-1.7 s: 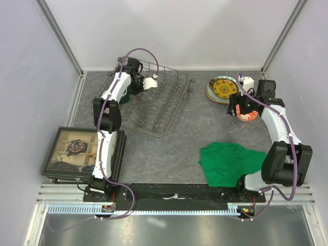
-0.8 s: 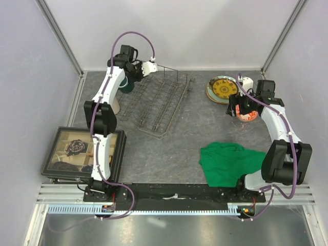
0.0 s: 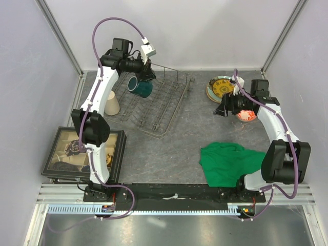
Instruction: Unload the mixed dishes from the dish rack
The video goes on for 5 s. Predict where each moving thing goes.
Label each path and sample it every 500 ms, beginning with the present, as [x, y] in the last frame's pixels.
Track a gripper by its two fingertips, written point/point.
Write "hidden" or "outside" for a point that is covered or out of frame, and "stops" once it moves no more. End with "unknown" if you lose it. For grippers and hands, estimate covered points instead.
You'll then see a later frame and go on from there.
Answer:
dark green mug: [140, 87] [149, 89] [153, 90] [152, 91] [152, 92] [153, 92] [153, 92] [153, 95] [153, 97] [168, 94] [188, 90]
robot's left gripper: [155, 75]/[156, 76] [162, 72]/[162, 73] [164, 71]/[164, 72] [164, 73]/[164, 73] [164, 73]/[164, 74] [165, 74]/[165, 74] [165, 73]/[165, 73] [165, 74]/[165, 75] [165, 72]/[165, 75] [156, 63]/[158, 68] [143, 67]/[151, 73]
robot's right gripper: [214, 112]/[223, 108] [189, 99]/[194, 95] [173, 97]/[176, 94] [164, 94]/[166, 91] [156, 96]/[158, 93] [153, 94]/[154, 93] [153, 93]/[154, 93] [154, 95]/[154, 94] [154, 96]/[154, 96] [160, 98]/[161, 98] [191, 89]/[192, 88]

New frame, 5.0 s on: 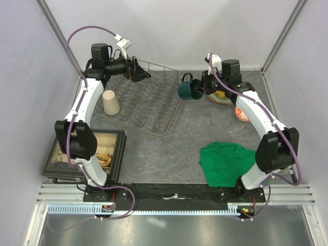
dark green mug: [189, 89] [207, 100] [218, 113] [224, 122] stops
robot's left gripper: [142, 69]/[150, 75] [137, 78]/[146, 85] [136, 83]/[145, 91] [136, 86]/[145, 94] [136, 88]/[145, 96] [136, 88]/[145, 96] [136, 88]/[145, 96] [135, 88]/[144, 96] [129, 84]/[140, 93] [108, 81]/[120, 91] [105, 88]/[116, 98]
robot's right gripper: [195, 88]/[196, 88] [217, 100]/[218, 99] [226, 111]/[227, 111] [231, 123]/[232, 123] [232, 122]/[233, 121] [231, 123]/[232, 122] [231, 123]/[234, 121] [230, 114]/[237, 111] [230, 102]/[240, 98] [227, 109]/[238, 105] [225, 111]/[236, 107]

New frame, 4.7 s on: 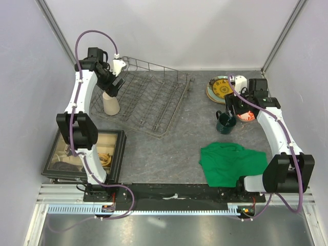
beige cup: [111, 103] [111, 103] [111, 103] [111, 103] [113, 101] [123, 92] [139, 86] [150, 83] [152, 82] [157, 87] [158, 88]
robot's left gripper: [104, 85]/[116, 95] [105, 89]/[116, 99] [105, 92]/[116, 102] [106, 94]/[116, 102] [106, 94]/[114, 100] [112, 82]/[120, 89] [132, 73]/[137, 79] [142, 81]/[142, 83] [142, 76]/[141, 78] [150, 82]/[148, 83] [152, 83]/[150, 83]
robot's right gripper: [226, 111]/[236, 107] [225, 111]/[237, 106] [225, 111]/[236, 107] [225, 112]/[236, 108] [225, 113]/[236, 108] [224, 113]/[235, 109] [214, 101]/[223, 97] [193, 97]/[197, 92] [176, 94]/[179, 90] [169, 88]/[172, 84] [168, 85]/[169, 85]

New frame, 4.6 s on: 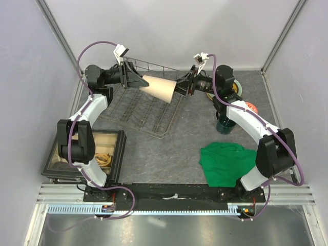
beige cup: [158, 88] [158, 88] [160, 87] [170, 85] [190, 84] [197, 91] [205, 98] [210, 103] stops
robot's left gripper: [151, 83]/[149, 84] [152, 83]/[150, 82] [152, 85]/[150, 85] [140, 76]/[140, 77] [128, 71]/[135, 74] [122, 84]/[131, 88] [120, 88]/[130, 94] [121, 90]/[130, 95] stops
robot's right gripper: [168, 88]/[171, 84] [169, 85]/[169, 85] [169, 88]/[169, 88] [180, 86]/[180, 86] [205, 79]/[205, 79] [216, 96]/[216, 96] [218, 95]/[218, 95] [217, 100]/[217, 100] [217, 100]/[217, 100] [215, 100]/[218, 98] [213, 100]/[220, 96]

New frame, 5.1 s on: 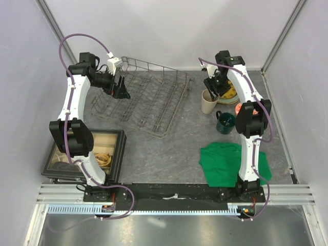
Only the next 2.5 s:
robot's left gripper: [121, 91]/[130, 97] [120, 90]/[130, 96] [116, 86]/[127, 92] [109, 85]/[124, 89] [102, 76]/[118, 79] [102, 78]/[119, 82]
robot's right gripper: [212, 100]/[220, 96] [213, 90]/[222, 85] [218, 75]/[235, 68] [229, 71]/[249, 68] [236, 71]/[257, 71] [240, 69]/[262, 69]

